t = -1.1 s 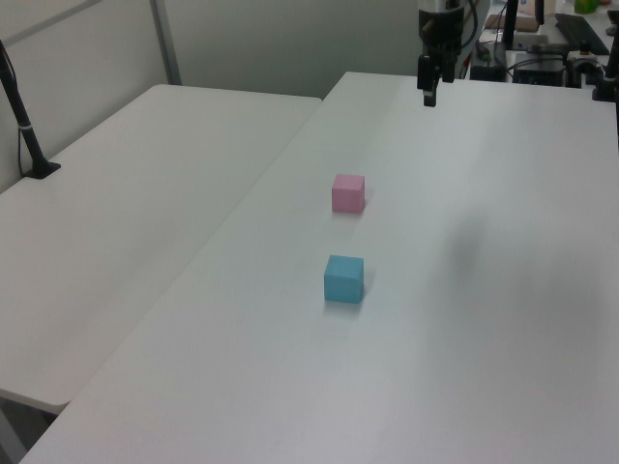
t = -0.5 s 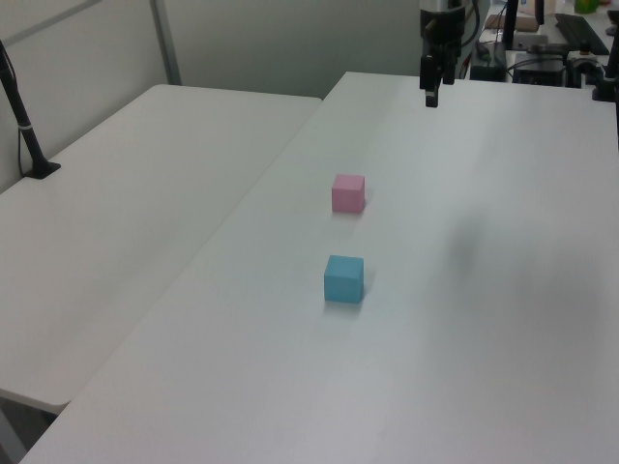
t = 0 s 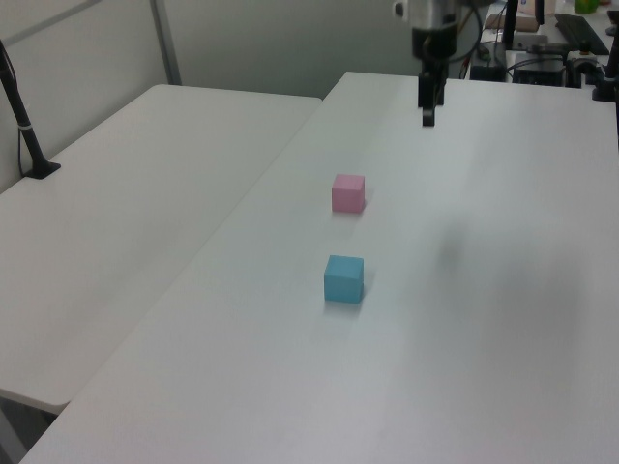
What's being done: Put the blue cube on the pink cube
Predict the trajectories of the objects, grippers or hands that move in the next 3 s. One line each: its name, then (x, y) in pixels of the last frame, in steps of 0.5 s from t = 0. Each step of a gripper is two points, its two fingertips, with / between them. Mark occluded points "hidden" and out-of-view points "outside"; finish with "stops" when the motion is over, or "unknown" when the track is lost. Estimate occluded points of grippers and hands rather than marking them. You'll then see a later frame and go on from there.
blue cube: (343, 279) (343, 279) (343, 279) (341, 268) (340, 223) (360, 154) (351, 164)
gripper: (439, 106)/(430, 125) (395, 184)/(385, 208) (372, 249)/(356, 277) (355, 271)/(341, 297) (350, 212)/(340, 228) (368, 151)/(360, 164) (358, 163)/(350, 176)

